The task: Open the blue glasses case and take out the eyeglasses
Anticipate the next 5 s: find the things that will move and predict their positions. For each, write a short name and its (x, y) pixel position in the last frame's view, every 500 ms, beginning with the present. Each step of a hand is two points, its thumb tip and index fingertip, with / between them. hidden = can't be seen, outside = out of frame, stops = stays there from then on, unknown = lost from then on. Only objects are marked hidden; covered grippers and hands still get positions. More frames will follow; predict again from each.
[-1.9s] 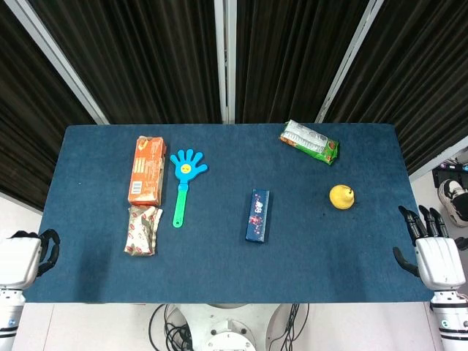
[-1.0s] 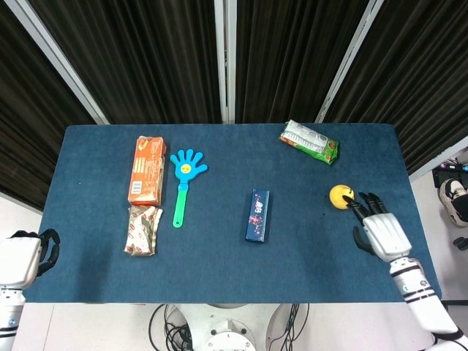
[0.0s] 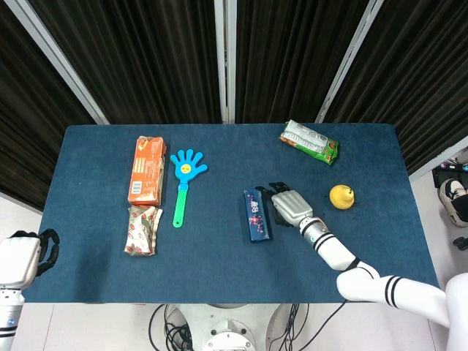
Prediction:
blue glasses case: (257, 216) (246, 219) (245, 221) (244, 222) (244, 222) (251, 223) (252, 212) (252, 212) (254, 210) (264, 198) (268, 196)
right robot hand: (274, 208)/(257, 188) (244, 220)/(225, 201) (247, 225)/(228, 201) (250, 227)/(230, 201) (250, 226)/(231, 203) (254, 213)/(238, 200) (249, 203)/(233, 179) (248, 243)/(222, 221) (243, 241)/(216, 208) (237, 204)/(219, 170) (248, 198)/(231, 171)

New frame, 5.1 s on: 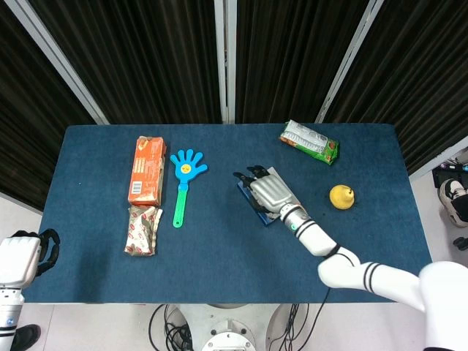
blue glasses case: (268, 196) (268, 196) (259, 207) (254, 212) (254, 213) (255, 217) (255, 229) (254, 233) (254, 233) (254, 234) (252, 220)
thin-framed eyeglasses: hidden (260, 200) (248, 207) (243, 210) (243, 210) (244, 212) (247, 219) (247, 222) (247, 222) (247, 222) (244, 210)
right robot hand: (251, 199)/(234, 173) (276, 212)/(257, 192) (255, 216)/(235, 197) (239, 212)/(218, 193) (244, 197)/(226, 176) (252, 194)/(235, 173) (260, 207)/(242, 183) (255, 217)/(239, 193) (249, 216)/(239, 204) (249, 216)/(241, 207) (245, 203)/(238, 196)

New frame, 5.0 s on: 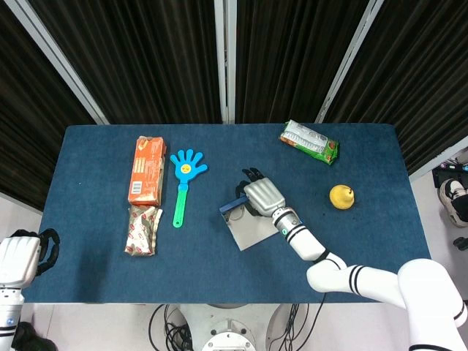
blue glasses case: (252, 220) (245, 208) stops
thin-framed eyeglasses: (244, 210) (240, 200) (241, 205) (247, 223) (247, 224) (247, 224) (246, 225) (246, 227) (240, 235) (215, 255) (208, 259)
right robot hand: (245, 203)/(238, 196) (240, 193)/(234, 185) (238, 192)/(232, 184) (239, 197)/(231, 184) (242, 210)/(228, 181) (254, 226)/(247, 213) (252, 228)/(247, 221) (250, 229)/(246, 224) (243, 234)/(240, 230) (217, 251)/(209, 243) (219, 252)/(192, 231)

